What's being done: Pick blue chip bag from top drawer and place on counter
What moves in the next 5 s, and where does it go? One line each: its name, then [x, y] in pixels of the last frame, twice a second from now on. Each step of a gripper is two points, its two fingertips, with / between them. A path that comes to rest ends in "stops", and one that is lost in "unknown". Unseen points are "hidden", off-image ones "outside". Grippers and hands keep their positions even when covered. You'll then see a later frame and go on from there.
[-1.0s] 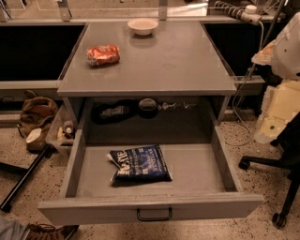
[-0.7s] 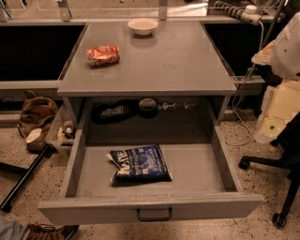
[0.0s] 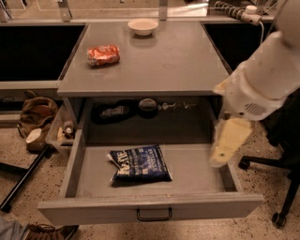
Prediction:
blue chip bag: [141, 164] [141, 164] [141, 164] [141, 164] [141, 164] [140, 165] [140, 167] [139, 169] [139, 167] [127, 137] [113, 107]
robot gripper: [216, 165]/[215, 145] [199, 169]/[199, 150] [183, 173]/[184, 155] [166, 177]/[168, 160] [148, 180]/[151, 163] [136, 182]/[139, 166] [134, 180]/[137, 169] [133, 179]/[136, 172] [133, 176]/[135, 170] [126, 145]/[128, 139] [112, 113]/[115, 108]

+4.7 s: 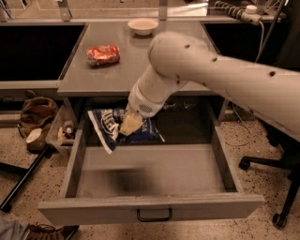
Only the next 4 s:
blue chip bag: [123, 127] [108, 96] [102, 85] [109, 80] [132, 67] [138, 68] [143, 70] stops
robot gripper: [123, 134]/[126, 129] [107, 102]/[109, 97] [100, 91]/[103, 86] [106, 86]/[109, 81] [127, 74]/[129, 69] [133, 75]/[135, 70] [139, 76]/[140, 71] [139, 76]/[141, 70] [140, 76]/[142, 65]

